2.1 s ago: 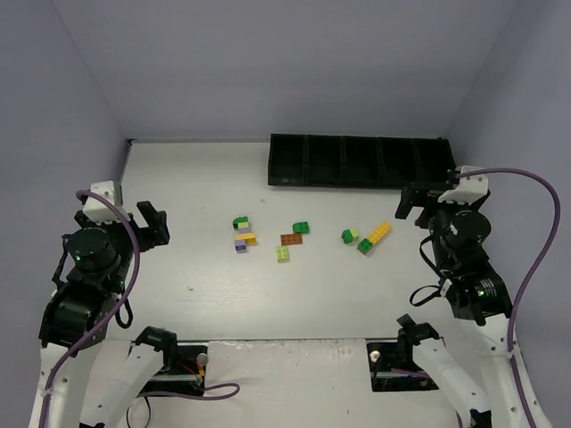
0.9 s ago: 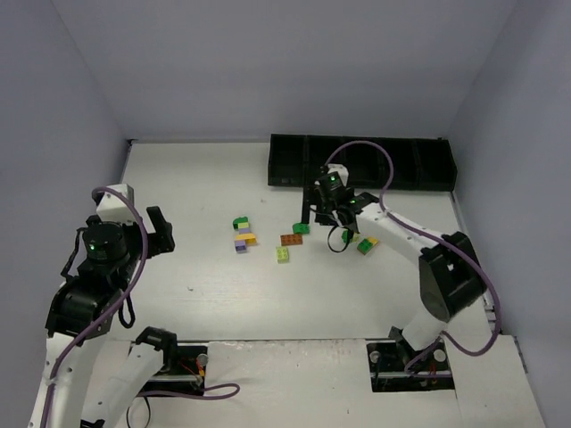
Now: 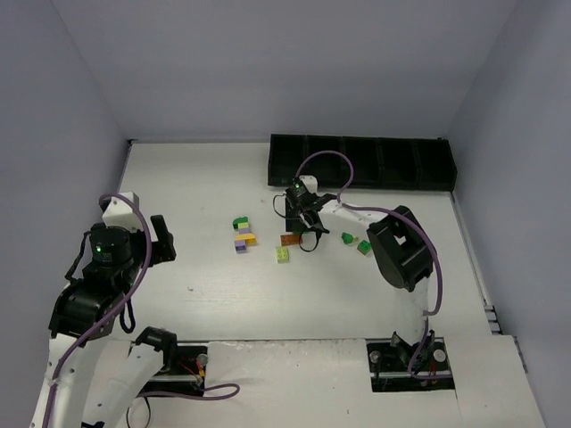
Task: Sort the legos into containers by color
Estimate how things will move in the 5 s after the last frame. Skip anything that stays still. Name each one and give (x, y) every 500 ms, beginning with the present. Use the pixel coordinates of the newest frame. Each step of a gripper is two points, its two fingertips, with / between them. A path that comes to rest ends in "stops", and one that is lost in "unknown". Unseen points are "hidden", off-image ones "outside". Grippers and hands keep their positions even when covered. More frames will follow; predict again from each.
green rectangular brick: (300, 228) hidden hidden (327, 174) hidden (327, 174) (327, 174) hidden hidden (327, 174) (327, 174)
lime rectangular brick: (282, 254) (282, 254) (282, 254) (282, 254) (282, 254) (282, 254) hidden hidden hidden hidden (355, 167)
robot's left gripper: (141, 239)/(172, 235) (141, 240)/(172, 236) (148, 243)/(179, 239) (155, 245)/(184, 240) (162, 241)/(191, 236) (163, 241)/(192, 237) (163, 244)/(191, 239) (163, 246)/(191, 241) (166, 247)/(193, 242) (172, 251)/(198, 244) (173, 250)/(199, 243)
robot's right gripper: (291, 228)/(304, 227) (299, 210)/(309, 209) (327, 147)/(337, 148) (311, 156)/(333, 154) (299, 176)/(321, 168) (285, 233)/(300, 223) (271, 252)/(291, 247) (280, 253)/(287, 252) (353, 166)/(361, 167) (360, 156)/(367, 157) (346, 157)/(363, 155)

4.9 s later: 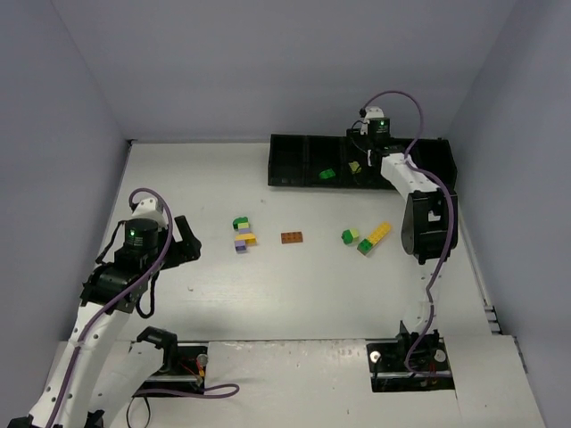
brown flat brick: (292, 237) (292, 237) (292, 237) (293, 235) (303, 224) (404, 168) hidden (430, 172) hidden (430, 172) (430, 172)
robot's left gripper: (173, 250)/(200, 243) (172, 248)/(199, 242) (170, 248)/(197, 243) (170, 248)/(197, 243) (171, 248)/(199, 243) (175, 247)/(202, 243) (177, 241)/(203, 237) (182, 236)/(208, 232) (183, 235)/(209, 232) (186, 239)/(212, 236) (196, 241)/(222, 240)
robot's right gripper: (348, 152)/(366, 151) (301, 199)/(315, 183) (283, 243)/(291, 224) (286, 246)/(293, 231) (303, 229)/(307, 224) (414, 165)/(421, 164) (428, 159)/(434, 159) (423, 154)/(439, 154) (400, 159)/(416, 159) (347, 208)/(360, 207) (340, 227)/(355, 227)

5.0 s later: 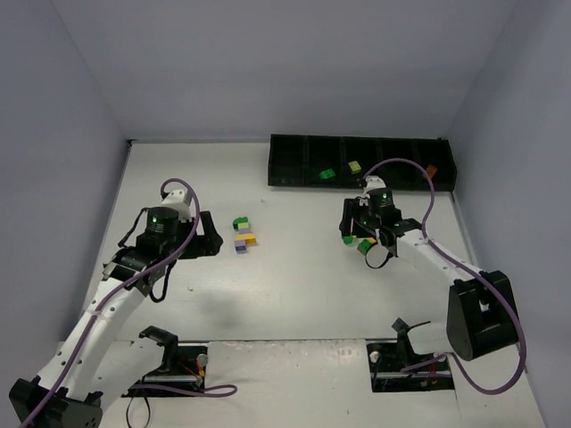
small green square brick: (347, 236) hidden hidden (344, 231) (344, 231) hidden (343, 231) (342, 230) hidden hidden (295, 256)
small lime square brick: (354, 235) hidden hidden (337, 231) (337, 231) hidden (337, 231) (335, 230) hidden hidden (288, 258)
robot's left gripper: (196, 241)/(221, 240) (199, 242)/(225, 241) (200, 242)/(226, 242) (201, 242)/(226, 242) (201, 242)/(226, 242) (203, 241)/(228, 241) (203, 240)/(229, 241) (204, 241)/(229, 241) (212, 238)/(236, 241) (230, 238)/(253, 246) (261, 244)/(278, 256)
robot's right gripper: (340, 227)/(355, 226) (333, 233)/(348, 232) (330, 232)/(346, 231) (331, 222)/(343, 222) (326, 224)/(332, 223) (319, 228)/(331, 227) (335, 223)/(352, 225) (330, 227)/(340, 228) (297, 250)/(306, 246) (283, 257)/(302, 247) (318, 221)/(338, 219)

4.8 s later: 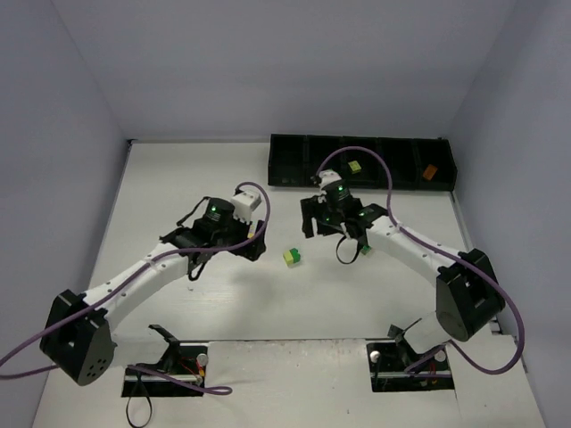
small green square brick: (295, 256) (295, 256) (295, 256) hidden hidden hidden (300, 229) (298, 227) (297, 225) stops
robot's left gripper: (246, 238)/(266, 248) (275, 246)/(290, 260) (284, 248)/(295, 261) (285, 252)/(294, 266) (286, 255)/(293, 266) (290, 257)/(292, 262) (291, 245)/(294, 250) (291, 230)/(295, 236) (293, 226)/(297, 232) stops
robot's right gripper: (302, 230)/(322, 225) (332, 221)/(352, 222) (332, 226)/(351, 226) (332, 228)/(351, 228) (331, 230)/(350, 229) (330, 231)/(349, 230) (321, 232)/(339, 231) (305, 214)/(319, 214) (295, 220)/(308, 219) (295, 219)/(302, 219) (296, 220)/(300, 219)

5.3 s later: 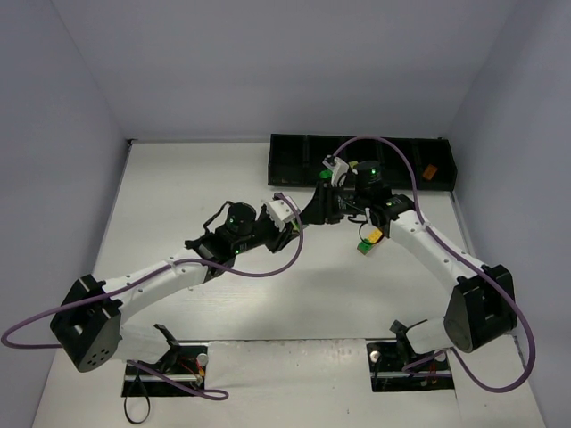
small green square brick: (302, 222) (315, 199) hidden (317, 169) hidden (317, 169) stops
small lime square brick: (296, 226) (287, 230) (283, 230) (275, 233) (272, 232) hidden hidden hidden hidden (366, 178) (366, 178)
robot's left gripper: (294, 225)/(298, 231) (285, 231)/(289, 236) (280, 228)/(284, 234) (271, 233)/(275, 238) (270, 232)/(274, 237) (273, 229)/(277, 235) (274, 228)/(278, 234) (261, 216)/(278, 232) (236, 223)/(260, 227) (232, 232)/(257, 231) (228, 237)/(251, 235)
robot's right gripper: (298, 220)/(302, 219) (311, 206)/(316, 205) (318, 155)/(325, 155) (311, 154)/(328, 154) (297, 174)/(311, 171) (271, 226)/(281, 219) (269, 232)/(275, 228) (294, 206)/(299, 204) (352, 152)/(359, 152) (352, 156)/(368, 156) (354, 155)/(373, 155)

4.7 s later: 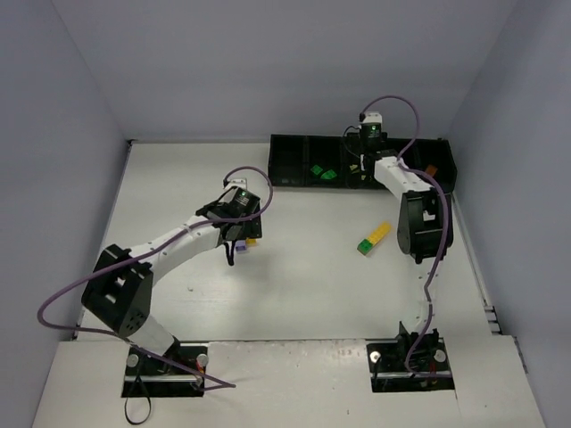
green rounded brick: hidden hidden hidden hidden hidden (267, 214) (270, 211) (272, 211) (281, 206) (300, 183) hidden
purple, yellow and lime brick stack: (244, 237) (244, 237) (244, 237) (243, 235) (245, 235) (256, 228) (259, 226) (260, 226) (266, 226) (263, 236) (266, 224)
robot's left gripper: (231, 233)/(254, 231) (232, 231)/(254, 229) (241, 231)/(252, 230) (245, 225)/(250, 225) (250, 220)/(255, 222) (264, 217)/(269, 222) (268, 216)/(272, 221) (268, 216)/(272, 221) (275, 214)/(278, 219) (271, 226)/(275, 230) (269, 213)/(274, 216)
robot's right gripper: (351, 155)/(368, 155) (355, 155)/(373, 156) (349, 178)/(368, 179) (346, 188)/(364, 188) (300, 192)/(317, 188) (272, 210)/(285, 205) (266, 219)/(275, 216) (268, 217)/(273, 216) (276, 213)/(281, 213) (299, 190)/(304, 189) (317, 159)/(324, 159)

